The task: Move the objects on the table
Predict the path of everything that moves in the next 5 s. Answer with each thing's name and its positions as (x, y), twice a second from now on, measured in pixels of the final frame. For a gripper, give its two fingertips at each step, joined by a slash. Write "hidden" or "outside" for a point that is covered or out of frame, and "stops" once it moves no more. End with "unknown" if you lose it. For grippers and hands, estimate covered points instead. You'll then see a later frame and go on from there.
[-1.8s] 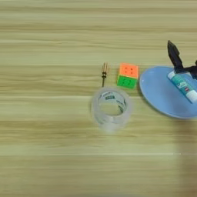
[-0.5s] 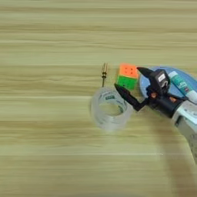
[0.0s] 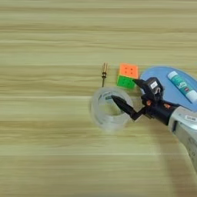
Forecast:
clear tape roll: (111, 109) (111, 109) (113, 108) (115, 108) (116, 113) (108, 132) (96, 147) stops
black robot gripper: (111, 96)/(133, 80) (112, 98)/(130, 86) (112, 96)/(124, 87) (114, 93)/(122, 87) (114, 97)/(120, 91) (102, 115)/(108, 106) (88, 131)/(94, 118) (91, 117)/(103, 95) (106, 88)/(125, 72) (118, 65)/(142, 55) (116, 68)/(140, 60)

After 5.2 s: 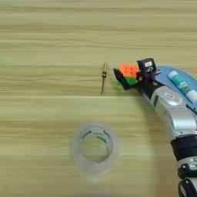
Rubik's cube: (128, 76) (129, 75) (128, 73) (129, 73) (130, 82) (130, 97) (126, 107) (125, 111) stops
black robot gripper: (114, 68)/(138, 61) (116, 71)/(139, 64) (117, 68)/(137, 62) (117, 68)/(136, 62) (119, 79)/(136, 69) (118, 95)/(133, 82) (114, 108)/(128, 91) (112, 115)/(129, 95) (112, 107)/(130, 87) (130, 93)/(152, 77) (154, 78)/(179, 67)

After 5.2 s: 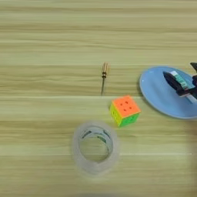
teal and white glue stick: (183, 87) (183, 86) (183, 87) (179, 86) (177, 83) (178, 72) (169, 73) (159, 93) (152, 127) (151, 146) (149, 149)
black robot gripper: (163, 72)/(190, 63) (167, 83)/(193, 77) (166, 90)/(190, 85) (169, 89)/(186, 85) (171, 86)/(184, 84) (170, 75)/(183, 71) (160, 77)/(172, 70) (150, 98)/(159, 86) (145, 134)/(149, 118) (145, 154)/(146, 138) (143, 157)/(143, 140)

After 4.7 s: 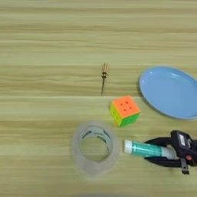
teal and white glue stick: (150, 150) (148, 148) (147, 144) (147, 139) (147, 137) (147, 138) stops
blue plate: (174, 93) (174, 93) (174, 93) (174, 93) (174, 93) (174, 93) (171, 100) (168, 103) stops
black robot gripper: (144, 158)/(145, 143) (142, 157)/(142, 138) (144, 127)/(149, 105) (148, 95)/(161, 72) (151, 91)/(169, 71) (154, 95)/(171, 73) (147, 106)/(160, 81) (144, 112)/(155, 85) (128, 77)/(147, 54) (106, 63)/(128, 51) (94, 75)/(118, 69)

